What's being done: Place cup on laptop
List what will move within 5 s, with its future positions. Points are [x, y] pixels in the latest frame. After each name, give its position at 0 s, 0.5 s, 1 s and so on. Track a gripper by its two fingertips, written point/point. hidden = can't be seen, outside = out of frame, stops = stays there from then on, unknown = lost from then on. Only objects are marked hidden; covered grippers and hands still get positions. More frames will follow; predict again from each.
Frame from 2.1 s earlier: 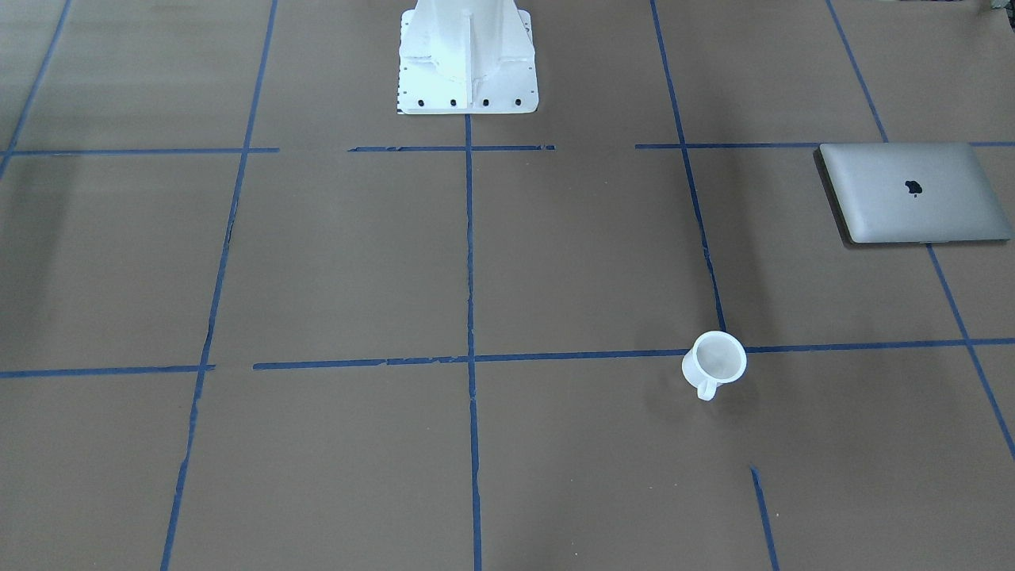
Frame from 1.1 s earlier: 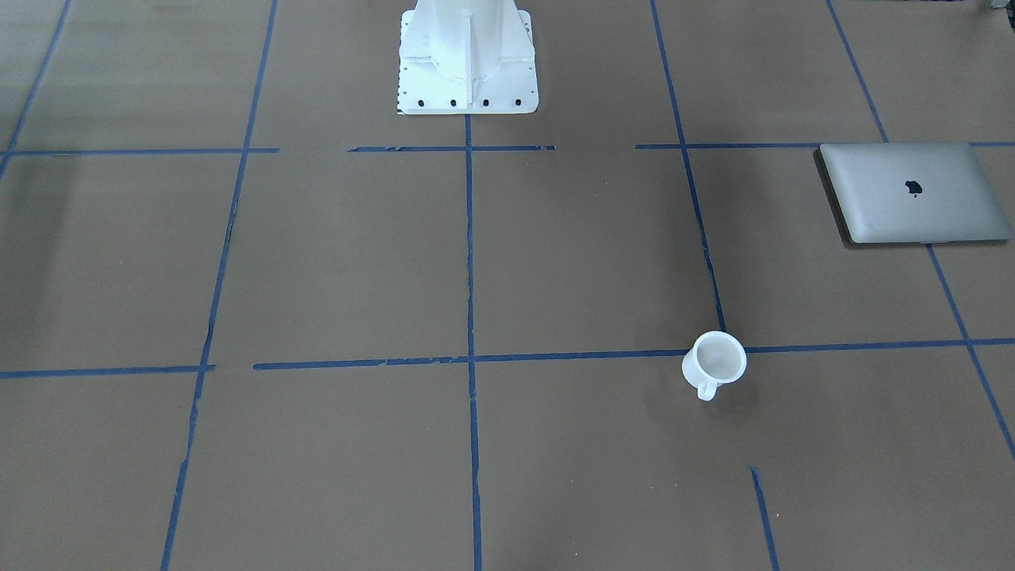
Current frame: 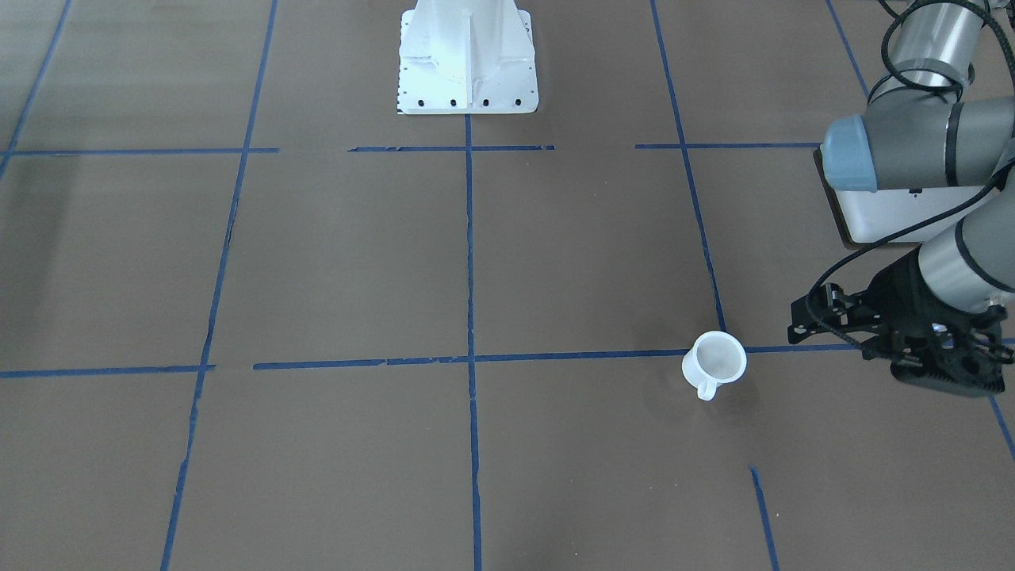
white cup: [714, 363] [714, 363] [714, 363] [714, 363] [711, 358] [709, 352] [747, 353] [794, 332] [855, 263] [895, 211] [909, 182]
robot's left gripper: [860, 352]/[793, 337] [806, 402]/[741, 390] [750, 396]/[691, 385] [728, 385]/[674, 375] [721, 384]/[679, 377] [709, 385]/[693, 383] [735, 399]/[725, 398] [805, 376]/[794, 375] [866, 300]/[855, 300] [905, 244]/[896, 244] [922, 208]/[914, 209]

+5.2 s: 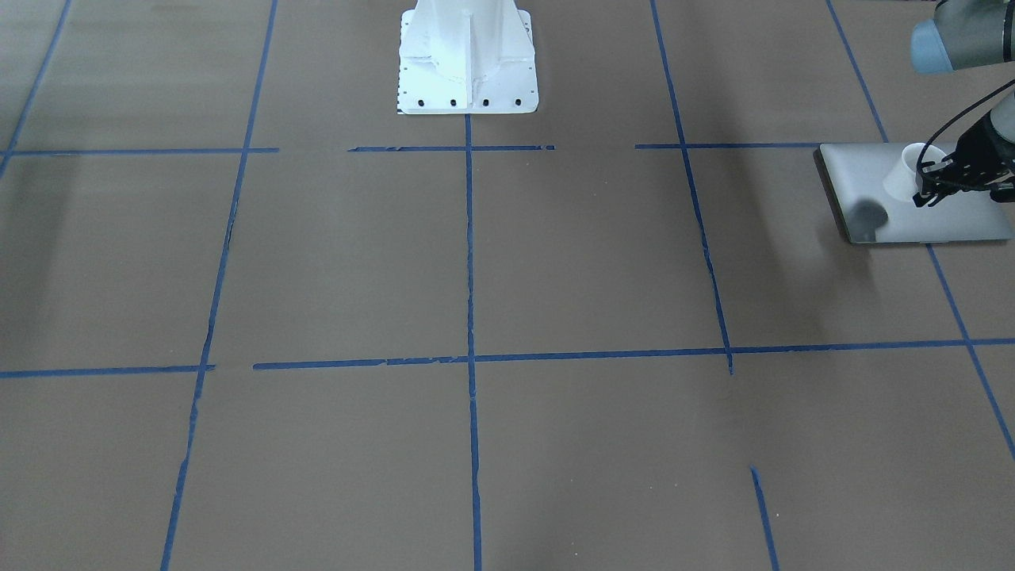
robot's left gripper: [925, 203]/[917, 204] [933, 204]/[925, 205] [949, 207]/[936, 208] [997, 209]/[948, 212] outside/[980, 243] outside outside outside outside outside outside

